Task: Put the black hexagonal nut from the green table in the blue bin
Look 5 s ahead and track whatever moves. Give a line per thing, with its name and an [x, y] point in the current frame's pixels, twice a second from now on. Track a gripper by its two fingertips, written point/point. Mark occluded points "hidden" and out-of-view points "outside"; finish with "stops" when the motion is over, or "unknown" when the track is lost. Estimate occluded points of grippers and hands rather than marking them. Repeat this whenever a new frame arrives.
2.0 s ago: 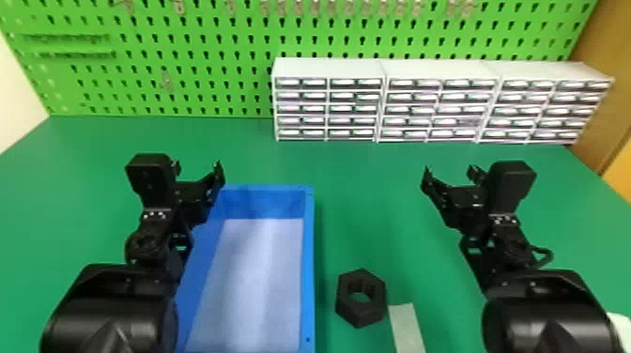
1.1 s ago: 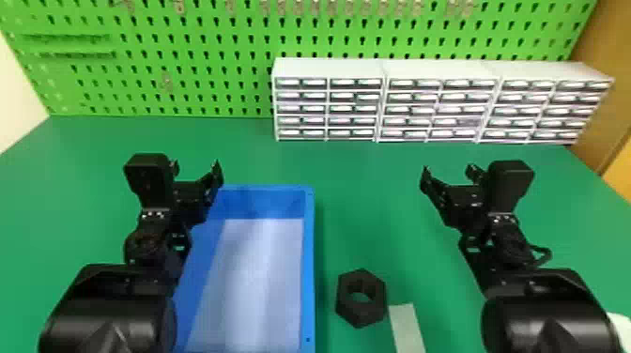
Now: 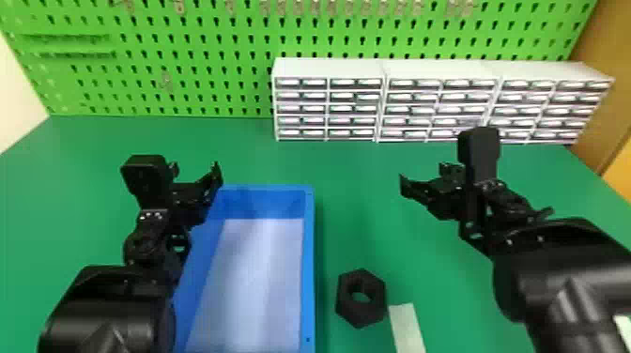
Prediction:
black hexagonal nut: [361, 298] [361, 298] [361, 298] [361, 298] [361, 298] [361, 298] [361, 298] [360, 296] [362, 291] [365, 276] [369, 245]
robot's right gripper: [402, 176]/[437, 167] [392, 190]/[426, 174] [375, 219]/[405, 198] [361, 252]/[389, 228] [362, 266]/[389, 242] [360, 277]/[386, 253] [361, 284]/[386, 260] [361, 286]/[385, 263] [368, 279]/[375, 273] [368, 276]/[375, 270] [378, 250]/[385, 244]

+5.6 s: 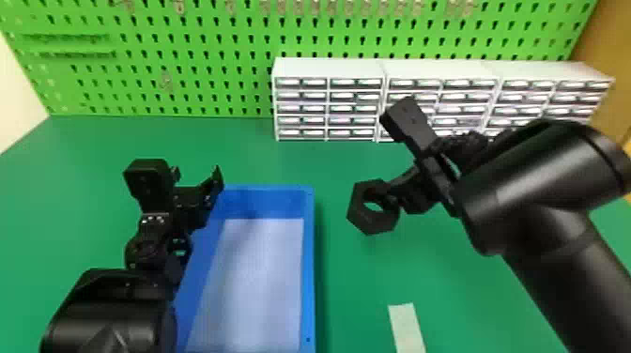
black hexagonal nut: [374, 207] [337, 193] [291, 204] [259, 233] [252, 254] [256, 263] stops
robot's right gripper: [379, 198]/[386, 192] [339, 177]/[346, 170] [289, 190]/[295, 181] [255, 222]/[260, 213] [251, 243]/[256, 234] [255, 249]/[260, 240] [253, 256]/[267, 230] [254, 258]/[273, 224] [257, 237]/[278, 205] [283, 194]/[306, 169] [307, 159]/[334, 138]

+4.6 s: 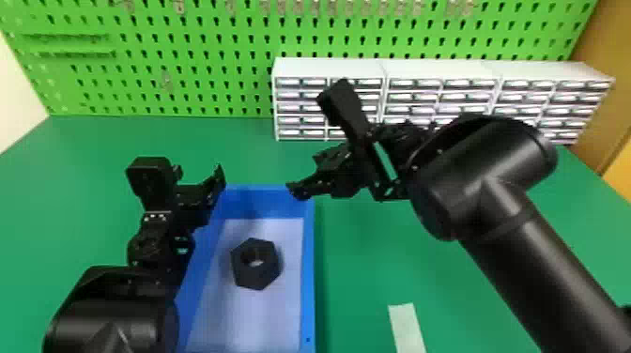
robot's right gripper: [289, 187]/[313, 162] [312, 153]/[339, 133] [356, 132]/[385, 116] [395, 120]/[431, 110] [413, 136]/[451, 132] [417, 153]/[456, 149] [416, 157]/[455, 154] [414, 159]/[452, 156] stops

